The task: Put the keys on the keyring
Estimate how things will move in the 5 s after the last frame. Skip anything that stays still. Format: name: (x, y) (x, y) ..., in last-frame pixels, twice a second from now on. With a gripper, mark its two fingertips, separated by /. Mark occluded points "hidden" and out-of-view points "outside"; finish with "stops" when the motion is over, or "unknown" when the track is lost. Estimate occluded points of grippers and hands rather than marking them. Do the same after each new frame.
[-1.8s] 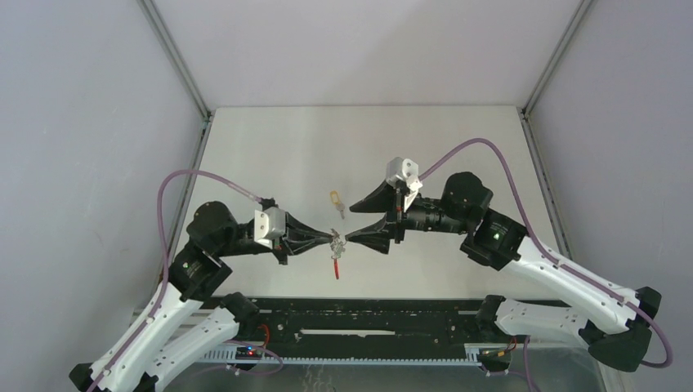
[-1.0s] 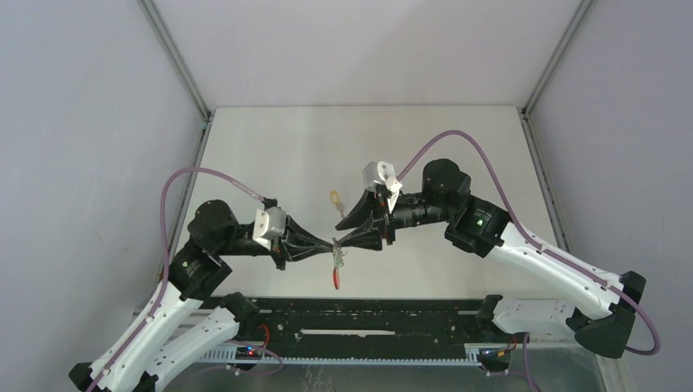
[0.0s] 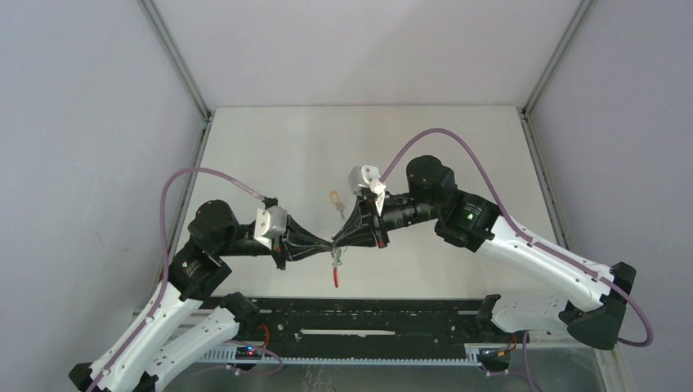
metal keyring: (335, 247) (332, 250) (329, 253) (329, 254) (328, 255) (327, 255) (326, 255) (325, 251) (326, 241) (325, 235) (325, 232)
key with red tag: (336, 271) (330, 273) (326, 275) (326, 277) (327, 278) (325, 277) (324, 276) (325, 272) (328, 263) (330, 258) (330, 254)
key with green tag: (337, 257) (334, 258) (332, 260) (332, 261) (331, 263) (330, 263) (329, 262) (328, 259) (328, 249) (327, 243) (327, 240)
robot's left gripper: (334, 246)/(334, 246) (330, 239)/(330, 254) (327, 247)/(327, 251) (325, 248)/(325, 256) (324, 249)/(324, 254) (325, 250)/(325, 254) (324, 252)/(324, 252) (324, 247)/(324, 247) (325, 239)/(325, 239) (323, 229)/(323, 229) (323, 228)/(323, 228)
robot's right gripper: (333, 242)/(333, 242) (335, 241)/(335, 241) (327, 249)/(327, 249) (327, 252)/(327, 252) (326, 252)/(326, 252) (325, 252)/(325, 252) (324, 252)/(324, 252) (328, 254)/(329, 236) (336, 247)/(341, 224) (331, 234)/(334, 224) (331, 231)/(331, 231)

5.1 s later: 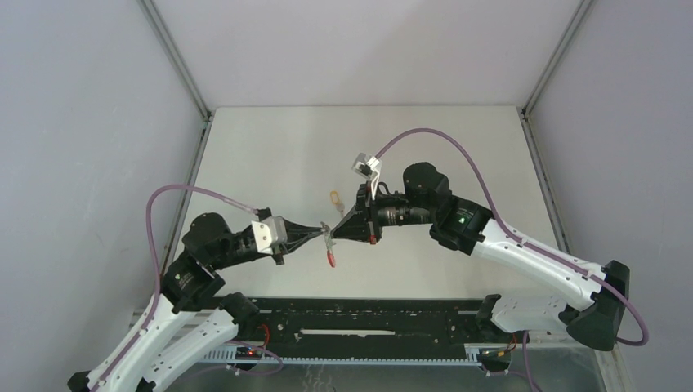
metal keyring: (327, 231) (327, 236) (327, 242) (330, 246) (330, 247) (330, 247) (331, 250) (331, 253) stops
key with red tag: (330, 252) (334, 259) (334, 265) (336, 271) (336, 270) (338, 270) (335, 272) (331, 274) stops
key with green tag: (329, 239) (329, 245) (328, 251) (331, 255) (332, 257) (333, 257) (334, 259) (334, 260) stops
robot's left gripper: (323, 230)/(323, 230) (324, 234)/(324, 234) (325, 238)/(325, 238) (330, 244)/(330, 244) (330, 245)/(330, 245) (330, 245)/(330, 245) (329, 244)/(329, 249) (329, 244)/(329, 251) (328, 252)/(328, 253) stops
robot's right gripper: (332, 232)/(332, 232) (334, 235)/(334, 235) (337, 241)/(340, 226) (341, 246)/(339, 226) (335, 249)/(334, 235) (332, 248)/(331, 241) (333, 243)/(333, 243) (329, 244)/(329, 244) (329, 248)/(329, 248) stops

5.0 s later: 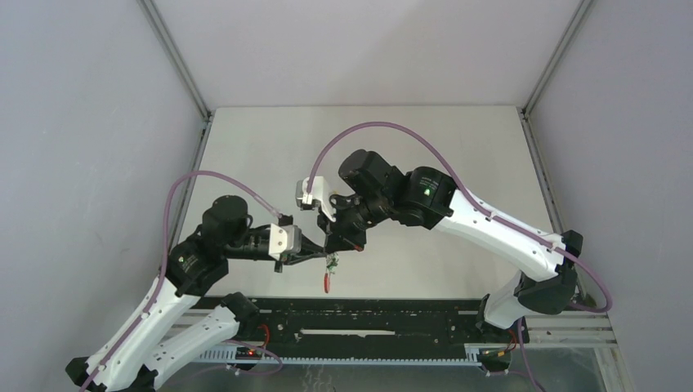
metal keyring: (329, 257) (329, 257) (328, 229) (327, 227) (327, 228) (328, 231) (330, 234) (332, 237) (332, 241) stops
key with red tag: (327, 277) (328, 276) (331, 252) (331, 251) (330, 252) (331, 257) (332, 261) (332, 264) (332, 268) stops
key with green tag: (332, 264) (331, 263) (330, 236) (330, 235) (330, 237) (332, 242) (335, 246) (336, 250) (336, 255) stops
robot's left gripper: (328, 253)/(328, 253) (327, 253)/(327, 253) (326, 228)/(326, 228) (325, 225)/(325, 225) (325, 226)/(325, 226) (326, 231)/(326, 231) (327, 233)/(327, 233) (329, 236)/(329, 236) (330, 241)/(330, 241) stops
robot's right gripper: (325, 250)/(325, 250) (325, 248)/(326, 240) (340, 237)/(346, 216) (331, 225)/(333, 220) (334, 220)/(334, 220) (336, 224)/(336, 224) (336, 229)/(336, 229) (346, 234)/(348, 211) (338, 239)/(336, 221) (331, 243)/(330, 233) (329, 238)/(329, 238)

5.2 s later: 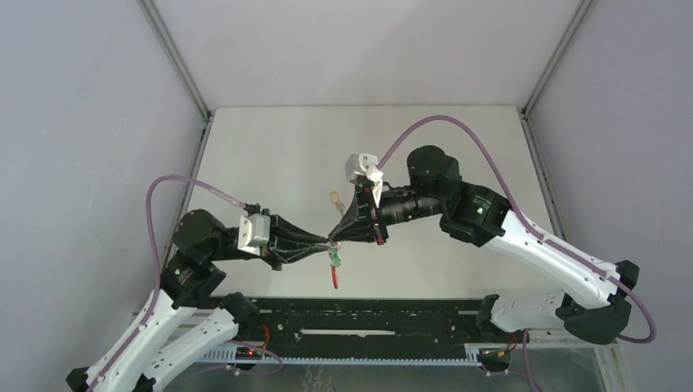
metal keyring: (331, 244) (337, 247) (336, 252) (331, 254) (331, 257) (329, 234) (329, 223) (328, 222) (329, 224) (331, 226) (332, 232)
key with red tag: (334, 271) (341, 272) (339, 275) (330, 276) (328, 277) (332, 260) (332, 249) (332, 249) (332, 251) (333, 254) (333, 262)
key with green tag: (336, 257) (342, 261) (342, 263) (335, 264) (334, 265) (332, 244) (331, 233) (332, 233) (334, 235) (337, 238) (338, 247)
robot's left gripper: (331, 241)/(331, 245) (330, 242)/(330, 244) (330, 246)/(329, 252) (329, 251)/(329, 252) (328, 253)/(328, 253) (328, 229)/(328, 229) (327, 219)/(327, 219) (327, 218)/(327, 218) (328, 221)/(328, 221) (330, 224)/(330, 224) (331, 231)/(331, 231)
robot's right gripper: (330, 237)/(330, 237) (334, 242)/(334, 242) (332, 246)/(332, 246) (327, 249)/(327, 249) (327, 248)/(327, 239) (350, 232)/(354, 218) (336, 221)/(337, 215) (337, 217)/(337, 217) (338, 219)/(338, 219) (334, 223)/(334, 223) (351, 224)/(352, 207)

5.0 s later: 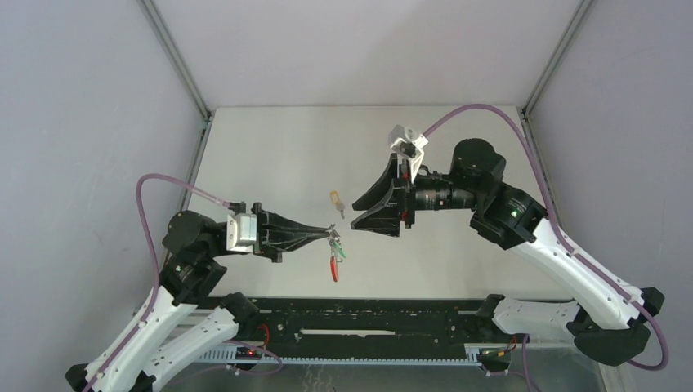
metal keyring: (332, 233) (334, 236) (332, 237) (338, 238) (336, 250) (333, 256) (327, 258) (333, 259) (334, 250) (331, 225) (331, 222)
key with red tag: (334, 262) (334, 263) (334, 264) (341, 263) (336, 276) (333, 279) (326, 278) (340, 281) (336, 277) (331, 251) (330, 249)
key with green tag: (338, 248) (339, 251) (338, 251) (342, 249) (344, 260) (341, 266) (336, 267) (339, 268) (338, 262) (335, 237) (334, 234)
robot's left gripper: (331, 232)/(331, 232) (332, 234)/(332, 234) (332, 235)/(332, 235) (333, 246)/(333, 249) (332, 248)/(332, 252) (332, 251)/(332, 254) (330, 253)/(330, 254) (330, 256)/(330, 256) (332, 249)/(332, 249) (331, 221)/(331, 221) (329, 218)/(329, 218)
robot's right gripper: (351, 224)/(352, 206) (339, 239)/(338, 221) (331, 233)/(331, 233) (334, 232)/(334, 232) (337, 245)/(337, 245) (334, 251)/(334, 251) (329, 253)/(329, 253) (329, 255)/(329, 255) (343, 232)/(347, 217) (338, 239)/(343, 225) (336, 224)/(336, 224)

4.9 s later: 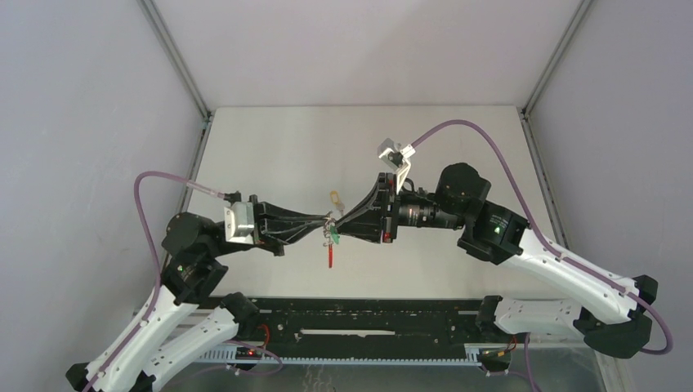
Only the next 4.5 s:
metal keyring: (330, 222) (333, 224) (332, 227) (331, 230) (331, 232) (334, 234) (337, 236) (340, 239) (337, 251) (337, 254)
key with red tag: (330, 249) (326, 250) (326, 254) (325, 257) (326, 260) (332, 262) (338, 263) (343, 269) (330, 276) (326, 273)
key with green tag: (334, 234) (335, 235) (335, 240) (336, 246) (337, 250) (339, 251) (341, 252) (346, 254) (343, 261) (343, 264)
robot's left gripper: (329, 218)/(329, 218) (329, 221)/(329, 221) (330, 228)/(330, 228) (330, 231)/(330, 231) (332, 231)/(332, 231) (332, 231)/(332, 231) (333, 233)/(333, 233) (335, 231)/(335, 242) (335, 243)/(335, 248) (333, 252)/(332, 257)
robot's right gripper: (335, 227)/(335, 223) (337, 226)/(337, 226) (335, 232)/(335, 232) (331, 234)/(332, 229) (342, 242)/(342, 227) (335, 238)/(336, 226) (334, 231)/(334, 231) (342, 236)/(342, 236) (339, 245)/(339, 245) (337, 249)/(337, 249)

